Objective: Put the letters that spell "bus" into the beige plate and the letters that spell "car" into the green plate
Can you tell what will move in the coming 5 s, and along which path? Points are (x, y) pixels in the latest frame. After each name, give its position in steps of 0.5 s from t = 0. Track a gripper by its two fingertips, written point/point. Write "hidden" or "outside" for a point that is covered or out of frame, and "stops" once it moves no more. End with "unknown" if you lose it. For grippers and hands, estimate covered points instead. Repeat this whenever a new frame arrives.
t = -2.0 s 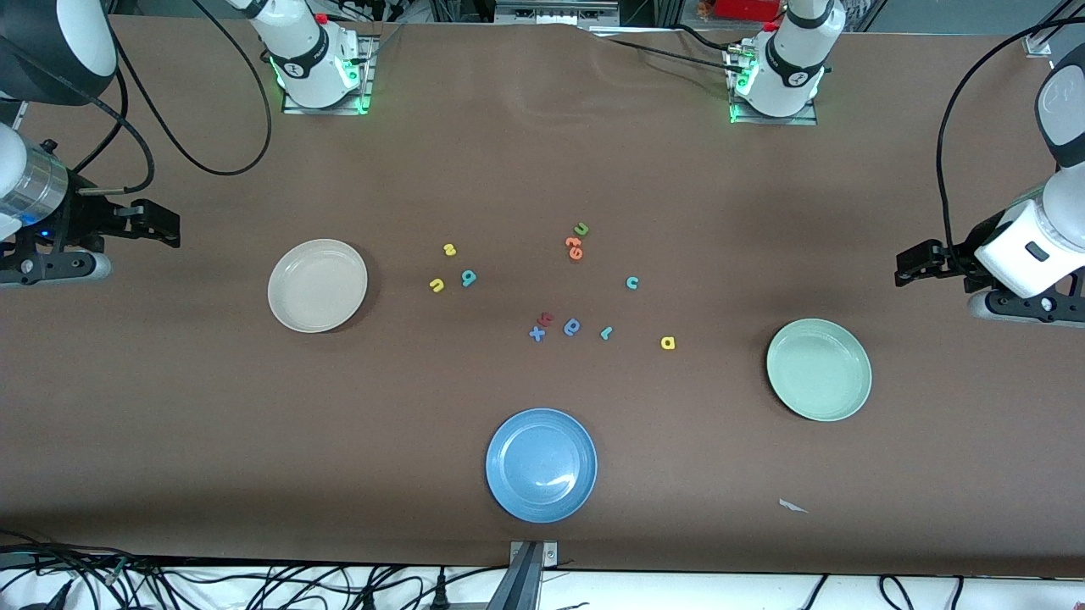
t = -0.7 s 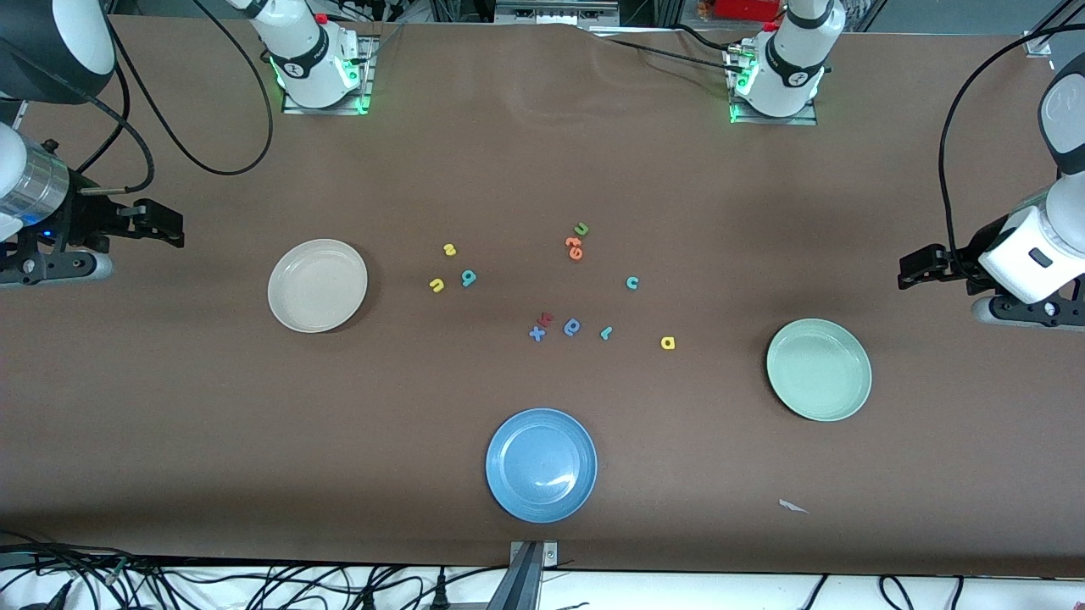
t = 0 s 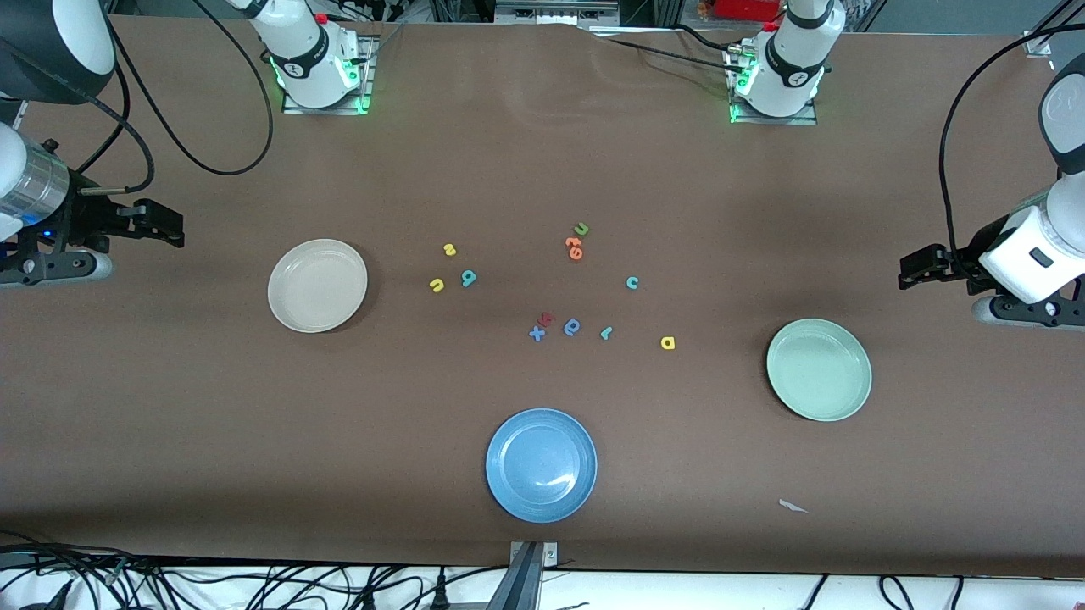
robot's left gripper: (902, 283)/(966, 288) (901, 283)/(965, 288) (901, 283)/(965, 288) (901, 283)/(965, 288) (901, 283)/(965, 288) (901, 283)/(965, 288) (901, 283)/(965, 288) (901, 283)/(965, 288) (899, 283)/(962, 288) (869, 301)/(926, 302) (737, 331)/(787, 334)

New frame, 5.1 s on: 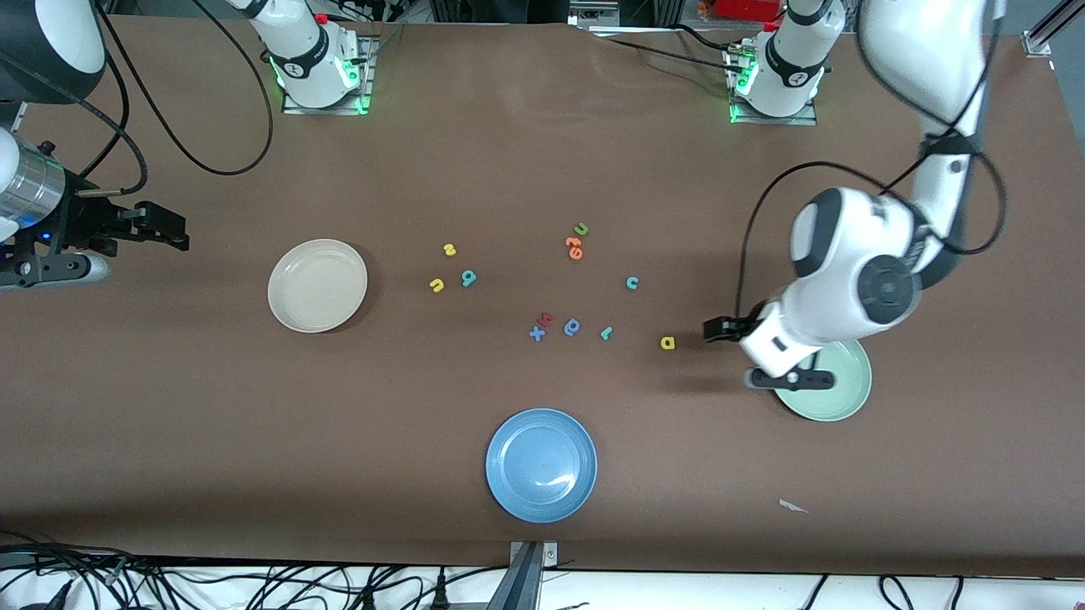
yellow letter a: (668, 342) hidden hidden hidden hidden hidden hidden (819, 363) hidden (819, 363) (819, 363)
robot's left gripper: (712, 336)/(761, 338) (648, 344)/(693, 345) (649, 341)/(686, 342) (651, 340)/(679, 339) (660, 341)/(673, 341) (685, 351)/(699, 351) (771, 352)/(785, 356) (806, 351)/(834, 364) (713, 348)/(757, 355) (633, 312)/(677, 313) (621, 296)/(661, 292)
robot's right gripper: (119, 250)/(184, 244) (136, 257)/(197, 251) (186, 272)/(243, 262) (225, 279)/(280, 266) (312, 282)/(362, 273) (374, 277)/(420, 272) (402, 270)/(445, 263) (408, 274)/(450, 267) (410, 283)/(451, 275) (416, 284)/(453, 276) (422, 285)/(451, 278)

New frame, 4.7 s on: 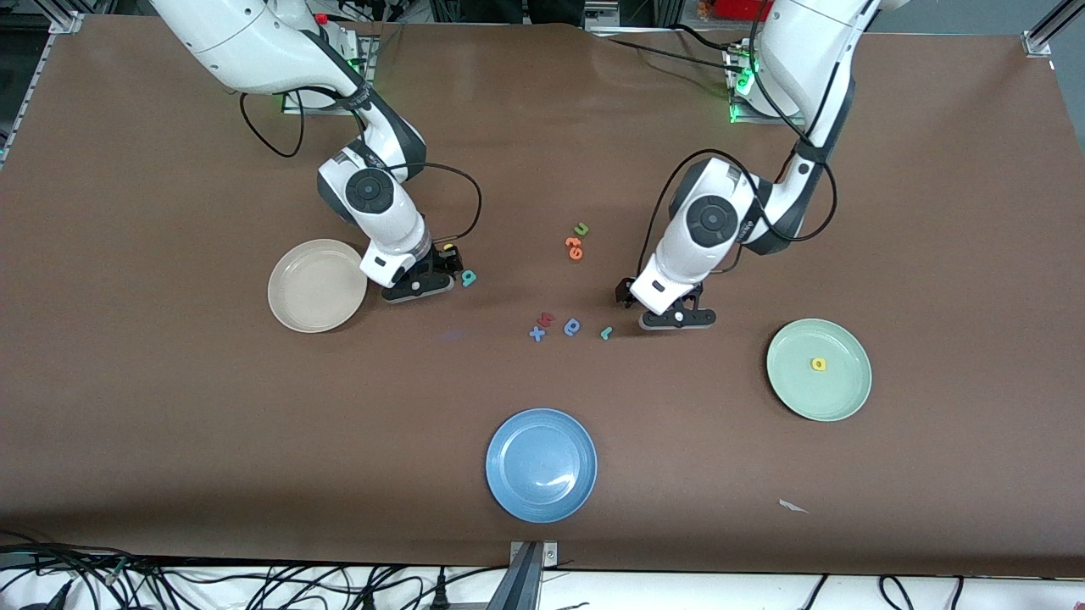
robot's left gripper: (626, 303)/(669, 302) (620, 291)/(651, 287) (622, 287)/(646, 284) (626, 285)/(637, 283) (643, 290)/(654, 288) (741, 328)/(752, 329) (815, 345)/(826, 348) (766, 352)/(807, 361) (657, 358)/(701, 352) (594, 334)/(634, 323) (595, 332)/(627, 321)
robot's right gripper: (418, 284)/(452, 276) (424, 285)/(451, 278) (425, 286)/(450, 279) (427, 287)/(447, 281) (428, 288)/(443, 284) (411, 294)/(425, 290) (343, 299)/(359, 294) (301, 303)/(325, 294) (317, 295)/(346, 287) (391, 280)/(426, 274) (445, 275)/(481, 272)

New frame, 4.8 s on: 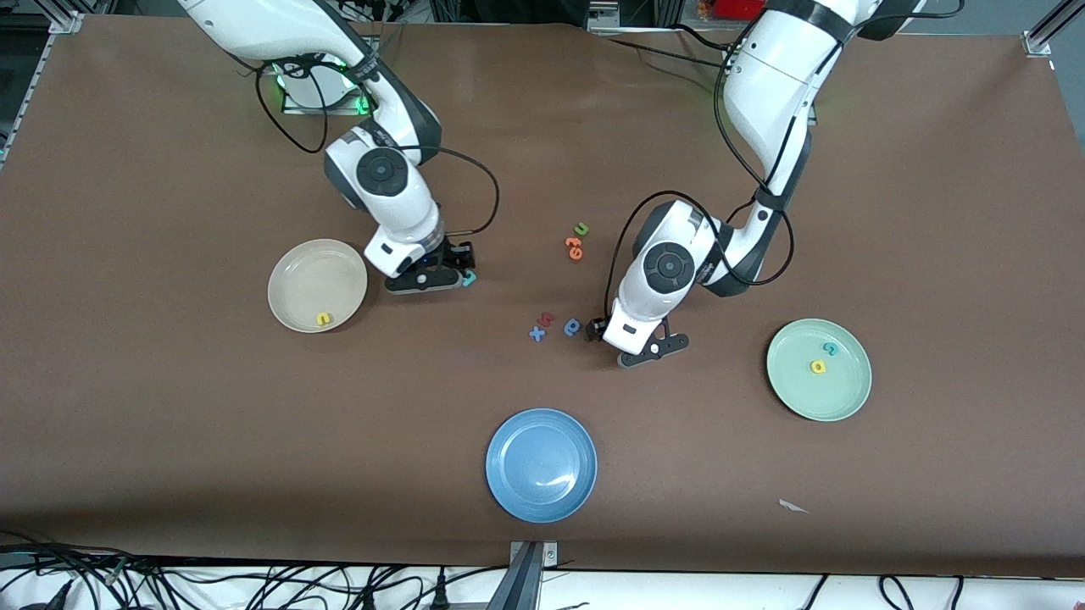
teal letter b: (468, 278) hidden hidden hidden hidden hidden hidden hidden hidden (337, 308) (337, 308)
robot's left gripper: (597, 335)/(634, 323) (593, 329)/(620, 320) (599, 335)/(621, 327) (598, 335)/(615, 328) (603, 334)/(612, 331) (606, 337)/(614, 334) (653, 347)/(661, 345) (775, 358)/(785, 359) (813, 356)/(830, 361) (821, 370)/(868, 377) (856, 348)/(910, 356)
robot's right gripper: (428, 277)/(464, 273) (453, 276)/(487, 273) (453, 278)/(487, 274) (455, 279)/(486, 275) (461, 280)/(481, 278) (463, 281)/(477, 279) (427, 288)/(441, 286) (333, 297)/(349, 293) (317, 295)/(346, 287) (341, 285)/(375, 280) (415, 267)/(448, 265)

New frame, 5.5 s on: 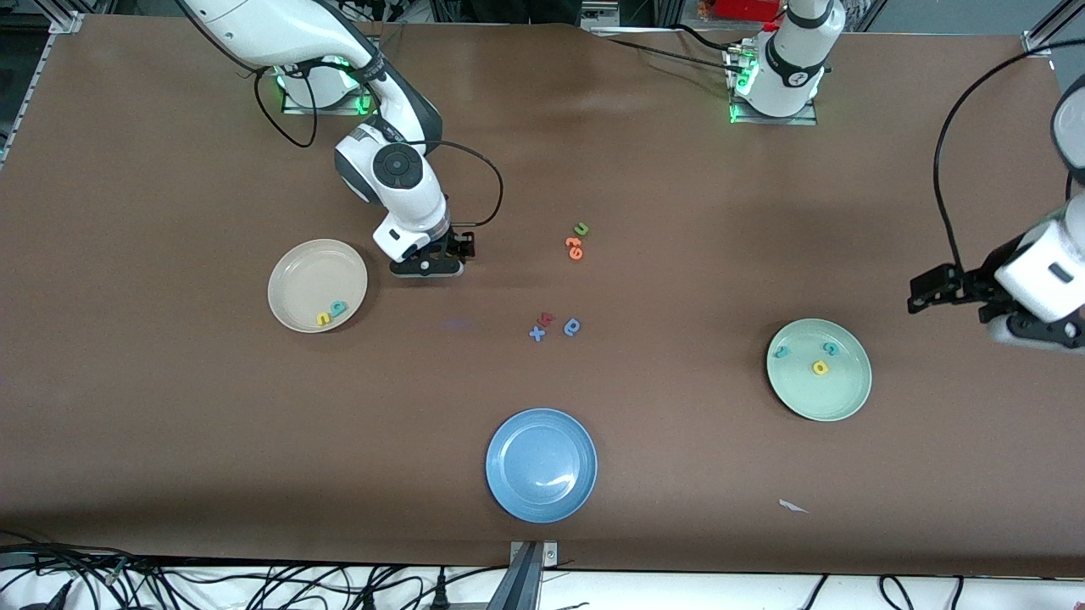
robot's left gripper: (911, 307)/(977, 316) (922, 271)/(989, 279) (920, 264)/(986, 272) (919, 259)/(986, 268) (920, 258)/(989, 267) (934, 258)/(1007, 267) (938, 257)/(1013, 267) (930, 263)/(1003, 273) stops
robot's right gripper: (429, 260)/(462, 259) (433, 251)/(465, 250) (436, 252)/(461, 251) (442, 253)/(453, 252) (434, 253)/(444, 252) (372, 265)/(383, 263) (327, 276)/(342, 271) (310, 278)/(344, 269) (274, 281)/(327, 271) (217, 260)/(275, 249) (135, 244)/(196, 234)

